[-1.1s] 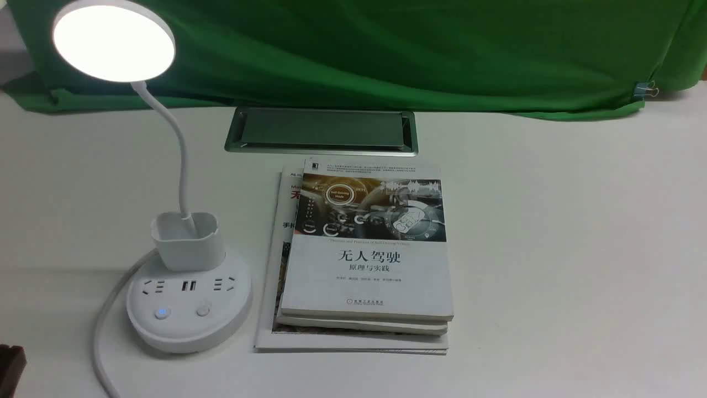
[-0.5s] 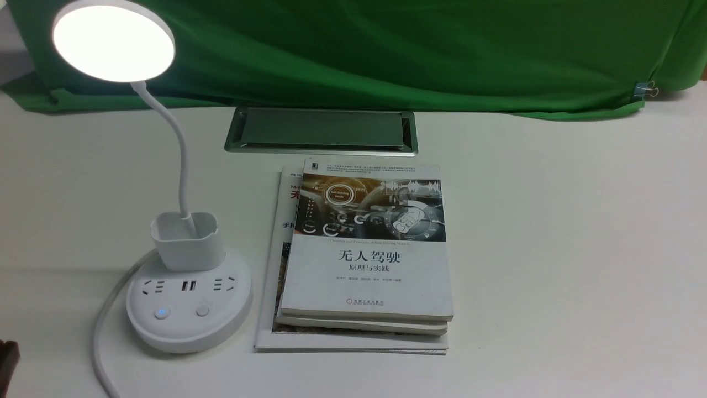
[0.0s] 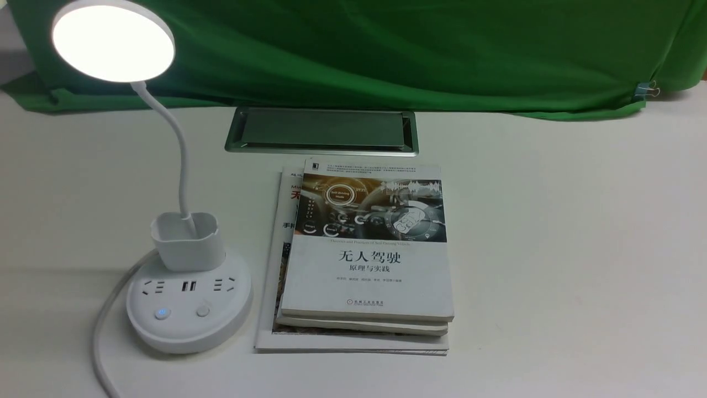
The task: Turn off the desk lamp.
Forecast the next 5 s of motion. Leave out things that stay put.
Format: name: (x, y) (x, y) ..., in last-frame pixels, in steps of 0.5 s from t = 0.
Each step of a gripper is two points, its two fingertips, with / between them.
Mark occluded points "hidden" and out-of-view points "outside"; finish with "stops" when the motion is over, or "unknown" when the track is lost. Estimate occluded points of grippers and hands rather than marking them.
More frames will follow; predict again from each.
black robot gripper: outside outside outside (208, 278)/(202, 296) (256, 284)/(249, 300) (264, 278)/(258, 294) (212, 269)/(210, 282) (127, 263)/(131, 274) (41, 258)/(52, 266) (48, 298)/(62, 304) (58, 332)/(73, 337)

